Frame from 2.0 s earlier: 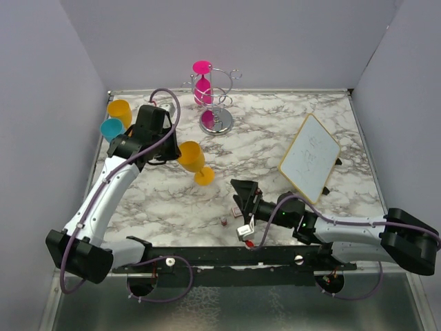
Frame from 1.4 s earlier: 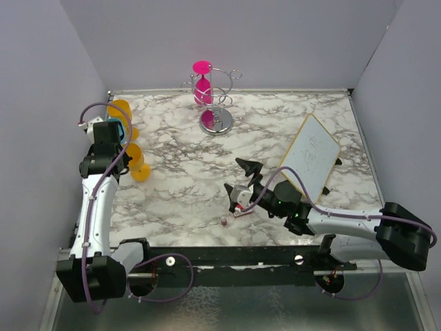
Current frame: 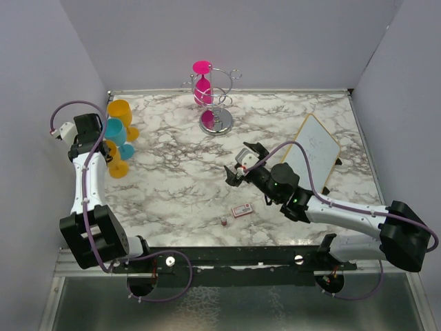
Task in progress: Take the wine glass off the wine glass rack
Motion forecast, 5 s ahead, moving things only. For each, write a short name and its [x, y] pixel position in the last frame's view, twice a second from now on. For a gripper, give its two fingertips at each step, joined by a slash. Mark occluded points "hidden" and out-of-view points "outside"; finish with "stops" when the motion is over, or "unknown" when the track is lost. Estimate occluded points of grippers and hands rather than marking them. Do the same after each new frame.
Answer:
pink wine glass: [203, 85] [203, 85] [203, 85] [203, 85] [203, 85] [203, 85] [203, 85] [203, 85] [202, 84] [200, 79] [199, 73]
robot's left gripper: [96, 161]/[97, 160] [93, 164]/[100, 156] [79, 149]/[93, 129] [149, 121]/[166, 110] [167, 80]/[178, 69] [182, 70]/[190, 60] [191, 71]/[196, 62] [195, 70]/[197, 65] [196, 69]/[197, 67] [196, 67]/[196, 66] [192, 61]/[192, 60]

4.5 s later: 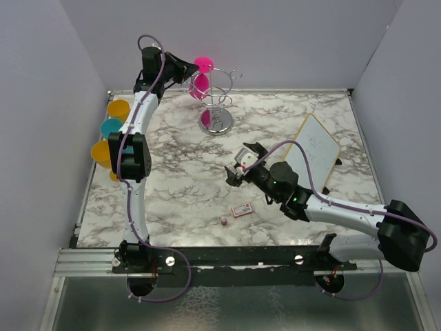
pink wine glass: [201, 79] [199, 73] [195, 70] [173, 62] [156, 60] [180, 103] [199, 135] [213, 151] [218, 157] [231, 146] [240, 153]
robot's left gripper: [196, 67]/[196, 66] [193, 61]/[193, 60] [188, 57]/[188, 57] [166, 52]/[166, 52] [141, 41]/[142, 41] [173, 103]/[174, 103] [201, 151]/[201, 151] [210, 160]/[210, 160] [215, 164]/[215, 164] [208, 152]/[219, 163] [201, 143]/[216, 151]
robot's right gripper: [225, 165]/[243, 143] [225, 165]/[243, 143] [225, 165]/[243, 143] [225, 166]/[242, 144] [217, 161]/[236, 139] [233, 146]/[250, 133] [232, 161]/[236, 148] [228, 163]/[226, 158] [228, 161]/[227, 161] [239, 156]/[239, 155] [253, 187]/[253, 185]

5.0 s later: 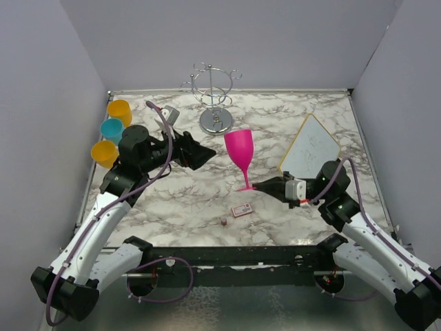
pink wine glass: [240, 153] [232, 166] [217, 174] [218, 174] [219, 175] [218, 177] [181, 163] [147, 177] [114, 184] [103, 185] [103, 185]
robot's left gripper: [201, 143]/[216, 151] [192, 135]/[210, 137] [193, 148]/[210, 150] [199, 157]/[210, 159] [207, 163]/[211, 163] [206, 166]/[206, 166] [166, 158]/[166, 158] [128, 178]/[128, 178] [101, 187]/[101, 186] [90, 185]/[90, 184] [92, 187]/[92, 187]
robot's right gripper: [253, 186]/[253, 185] [248, 199]/[248, 198] [235, 200]/[235, 199] [234, 199]/[234, 199] [235, 200]/[235, 199] [237, 204]/[233, 193] [237, 204]/[236, 188] stops

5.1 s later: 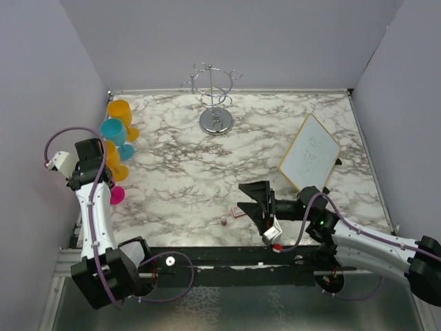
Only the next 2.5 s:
robot's left gripper: [91, 189]/[92, 188] [89, 195]/[95, 184] [80, 180]/[95, 154] [133, 126]/[160, 119] [136, 105]/[168, 114] unknown
robot's right gripper: [237, 205]/[238, 187] [237, 205]/[238, 188] [233, 205]/[232, 184] [244, 124]/[273, 112] [304, 112]/[337, 108] unknown

